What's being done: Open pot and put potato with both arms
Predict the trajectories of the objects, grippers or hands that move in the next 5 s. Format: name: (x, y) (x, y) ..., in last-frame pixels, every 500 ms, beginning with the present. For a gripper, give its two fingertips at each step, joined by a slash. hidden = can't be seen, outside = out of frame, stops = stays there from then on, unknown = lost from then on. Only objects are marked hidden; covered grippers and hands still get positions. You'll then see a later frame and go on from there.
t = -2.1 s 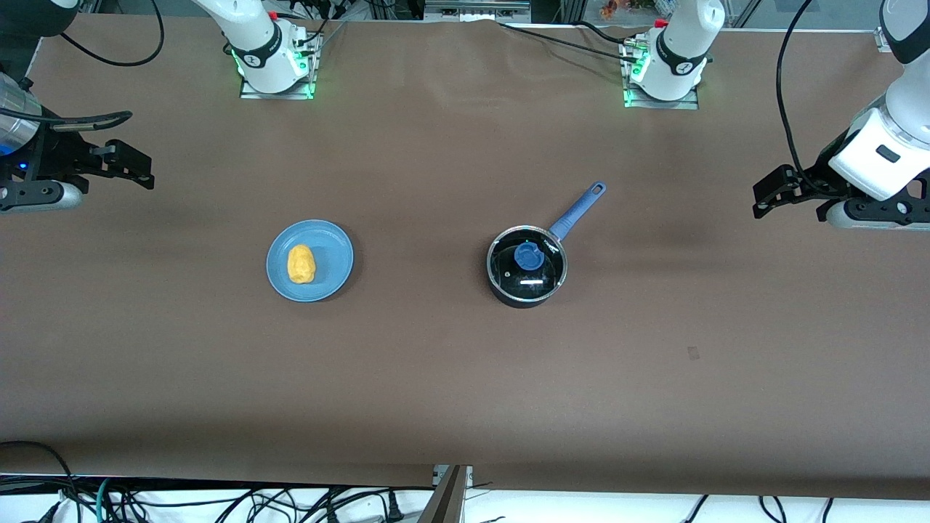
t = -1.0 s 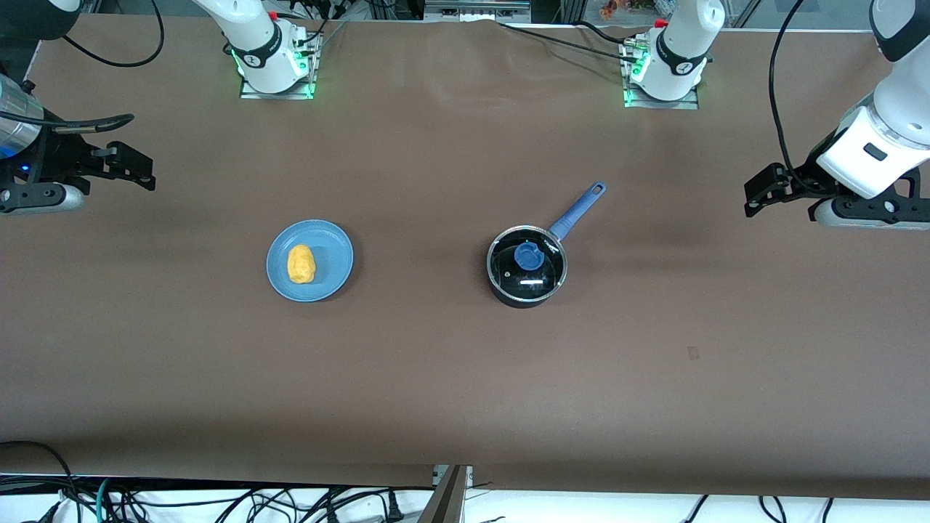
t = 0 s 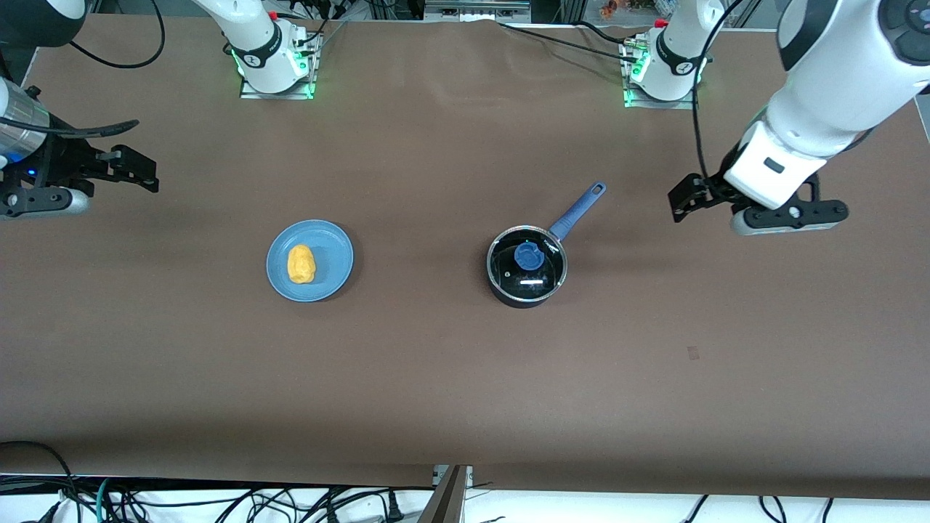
robot's left gripper: (677, 216)/(731, 212) (635, 227)/(686, 220) (603, 237)/(650, 227) (577, 247)/(620, 234) (549, 259)/(588, 242) (534, 266)/(571, 248) (523, 269)/(560, 254) (512, 264)/(550, 251) stops
robot's right gripper: (96, 191)/(155, 187) (137, 217)/(189, 212) (200, 259)/(246, 252) (246, 277)/(288, 269) (259, 272)/(298, 265) (275, 270)/(313, 264) (278, 268)/(314, 262) (286, 266)/(310, 263) (289, 271)/(312, 267) (277, 282)/(302, 278) (302, 278)/(328, 275)

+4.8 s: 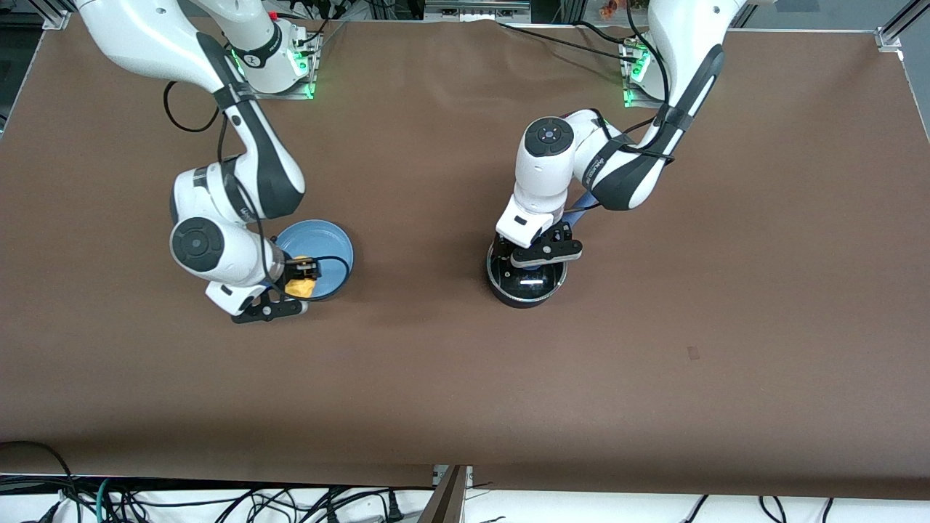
yellow potato: (299, 279) (320, 277) (337, 275) (341, 274) (346, 272) (346, 272) (346, 272) (351, 272) (362, 270) (366, 271) (377, 270)
glass lid with blue knob: (526, 263) (526, 263) (526, 263) (526, 263) (526, 263) (526, 263) (526, 263) (526, 263) (526, 263) (537, 265) (563, 263)
robot's left gripper: (509, 262)/(549, 256) (509, 263)/(546, 259) (512, 265)/(548, 261) (509, 263)/(546, 260) (506, 258)/(541, 255) (508, 257)/(541, 255) (512, 259)/(541, 256) (513, 259)/(541, 257) (513, 259)/(541, 257) (521, 263)/(550, 260) (550, 257)/(580, 256)
robot's right gripper: (287, 280)/(312, 276) (316, 276)/(342, 274) (327, 276)/(352, 275) (332, 274)/(357, 274) (335, 273)/(360, 273) (335, 273)/(361, 273) (336, 273)/(361, 273) (340, 272)/(366, 274) (352, 270)/(377, 272) (354, 271)/(379, 274) (368, 269)/(392, 274)

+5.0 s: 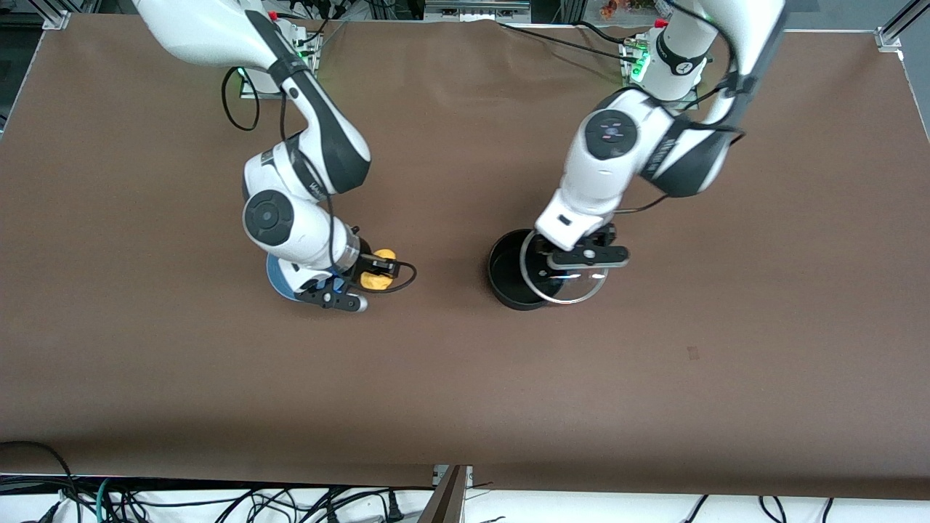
yellow potato: (378, 270) (440, 267) (496, 261) (506, 270) (517, 280) (525, 273) (530, 262) stops
glass lid with blue knob: (564, 263) (645, 262) (678, 266) (692, 267) (706, 268) (707, 268) (703, 268) (703, 272) stops
robot's left gripper: (552, 257)/(582, 256) (632, 255)/(666, 256) (668, 260)/(701, 262) (701, 267)/(734, 270) (707, 265)/(737, 268) (698, 261)/(726, 264) (691, 263)/(718, 266) (685, 269)/(711, 272) (696, 269)/(723, 272) stops
robot's right gripper: (369, 269)/(393, 274) (431, 262)/(452, 273) (491, 252)/(509, 264) (517, 251)/(534, 263) (516, 249)/(537, 264) (497, 249)/(527, 270) (391, 253)/(434, 261) (245, 256)/(296, 254) (172, 227)/(226, 229) (111, 202)/(171, 202) (98, 194)/(157, 189)

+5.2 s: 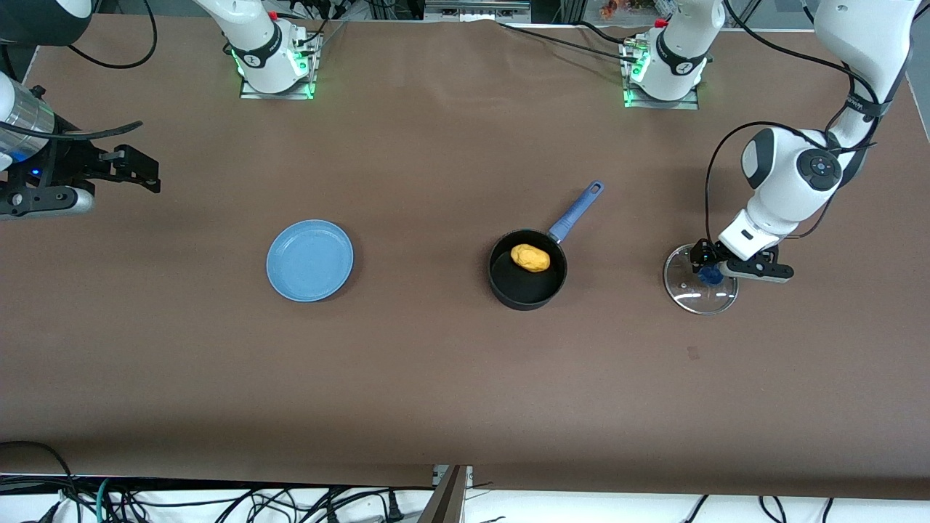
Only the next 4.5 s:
robot's left gripper: (695, 270)/(729, 274) (709, 274)/(745, 278) (730, 268)/(772, 270) (768, 245)/(818, 245) (788, 231)/(845, 231) (794, 228)/(856, 228) (785, 225)/(845, 226) (762, 218)/(825, 219) (766, 197)/(830, 198) (769, 205)/(831, 208)

